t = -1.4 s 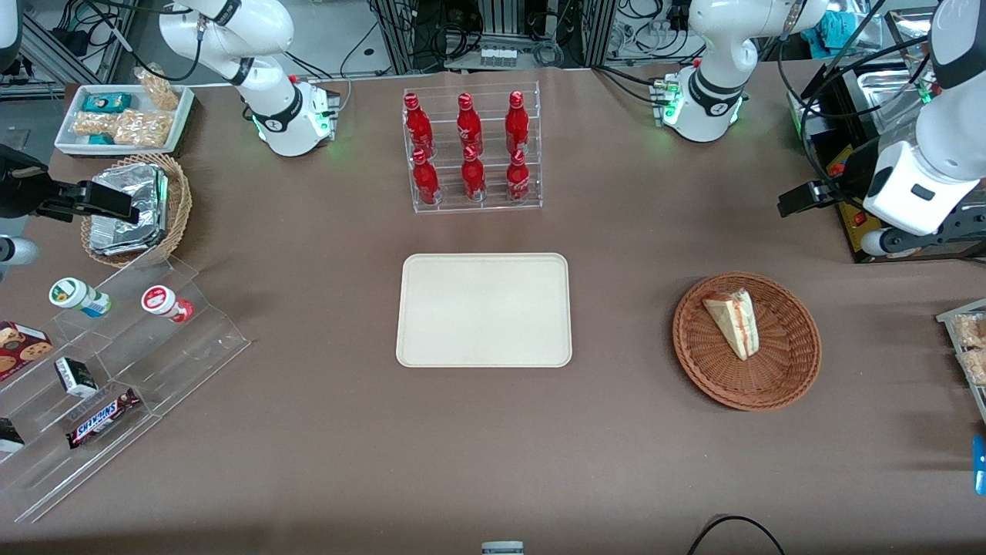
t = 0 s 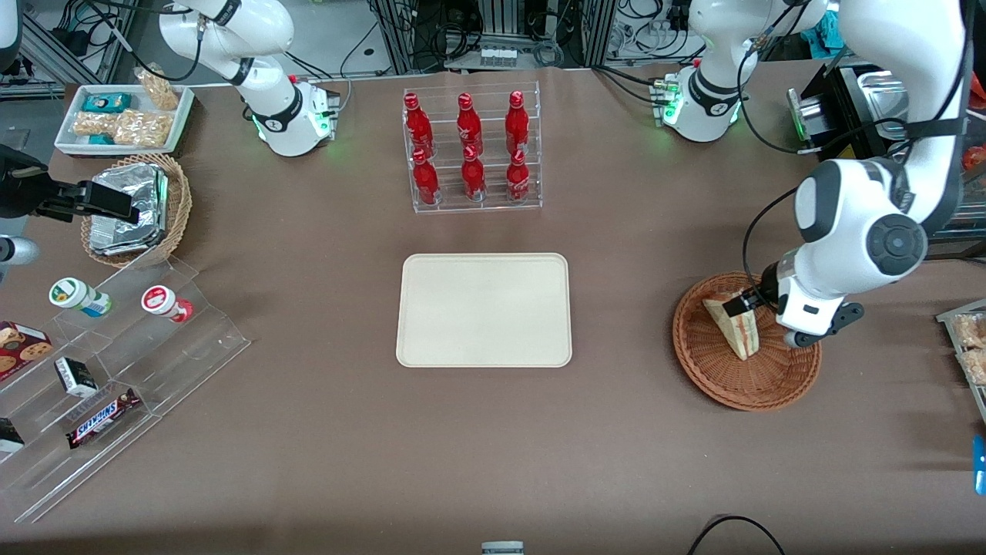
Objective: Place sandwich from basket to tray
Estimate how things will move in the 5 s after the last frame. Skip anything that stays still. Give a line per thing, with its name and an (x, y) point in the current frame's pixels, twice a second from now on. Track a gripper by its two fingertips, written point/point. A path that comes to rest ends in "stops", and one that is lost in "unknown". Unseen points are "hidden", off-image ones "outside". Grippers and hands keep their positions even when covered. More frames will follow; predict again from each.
triangular sandwich: (735, 322) (735, 322) (735, 322) (735, 323) (735, 327) (676, 318) (604, 310) (533, 303) (487, 298) stops
gripper: (729, 308)/(767, 287) (723, 315)/(757, 291) (719, 325)/(750, 301) (720, 327)/(746, 306) (727, 320)/(734, 315) (691, 313)/(699, 309) (543, 285)/(551, 284) (492, 282)/(499, 282) (477, 290)/(500, 288) (504, 306)/(548, 297) (678, 275)/(731, 265)

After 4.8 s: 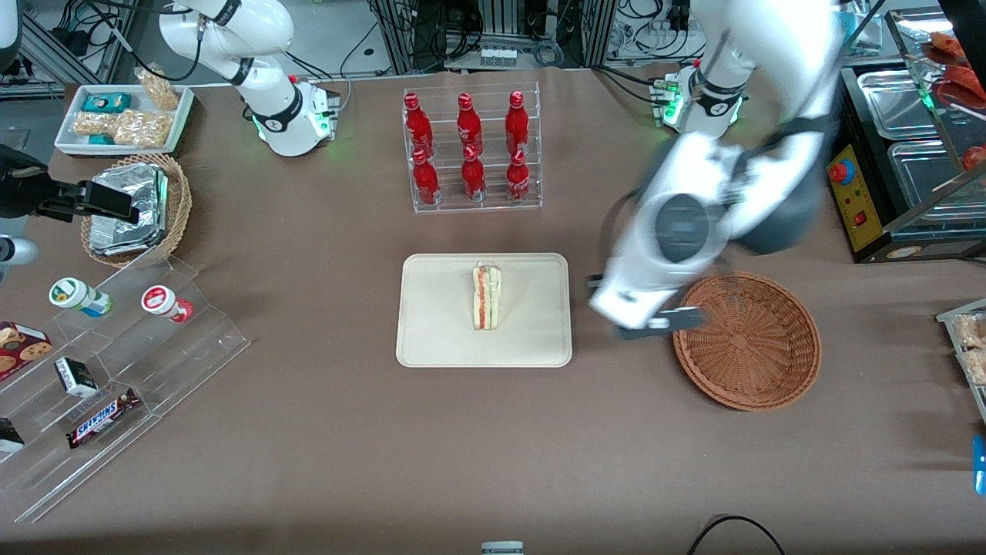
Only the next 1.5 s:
gripper: (606, 292)/(657, 281) (774, 240)/(832, 229) (796, 188)/(858, 180) (772, 149)/(839, 148)

